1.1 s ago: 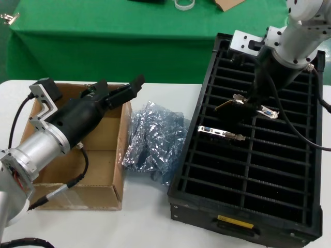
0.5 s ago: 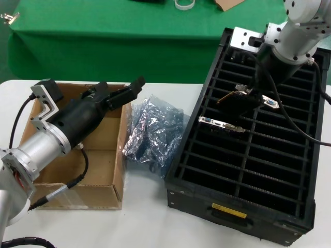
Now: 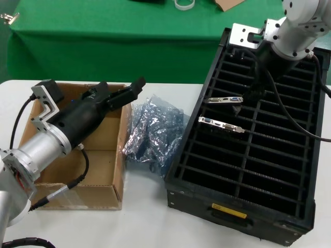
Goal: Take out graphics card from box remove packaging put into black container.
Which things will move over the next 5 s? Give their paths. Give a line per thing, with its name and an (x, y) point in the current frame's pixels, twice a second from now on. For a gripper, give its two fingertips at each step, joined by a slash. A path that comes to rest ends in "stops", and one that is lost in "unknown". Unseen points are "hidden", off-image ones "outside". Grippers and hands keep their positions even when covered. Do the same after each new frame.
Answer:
graphics card with silver bracket: (225, 106) (225, 106) (225, 106) (225, 106) (225, 107) (228, 108) (236, 111) (238, 110) stops
robot's left gripper: (104, 84)/(140, 80) (103, 83)/(139, 80) (102, 83)/(138, 81) (99, 83)/(135, 82) (97, 85)/(133, 84) (95, 87)/(131, 87) (93, 85)/(129, 85) (100, 76)/(137, 78) (107, 52)/(146, 55) (120, 37)/(163, 38) (114, 50)/(158, 51)
robot's right gripper: (247, 98)/(250, 82) (245, 99)/(252, 68) (238, 98)/(246, 71) (237, 96)/(242, 82) (236, 98)/(238, 93) (244, 107)/(245, 105) (251, 116)/(252, 115) (253, 91)/(254, 89) (228, 47)/(229, 45) (206, 9)/(208, 7) (203, 27)/(206, 23)

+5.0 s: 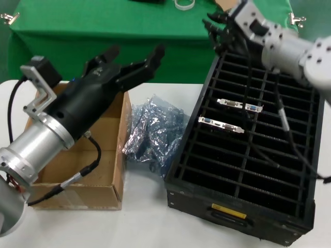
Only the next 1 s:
robot's left gripper: (114, 50)/(158, 51) (100, 73)/(147, 76) (86, 97)/(134, 101)
robot's right gripper: (203, 27)/(206, 23) (205, 59)/(219, 48) (219, 90)/(248, 74)

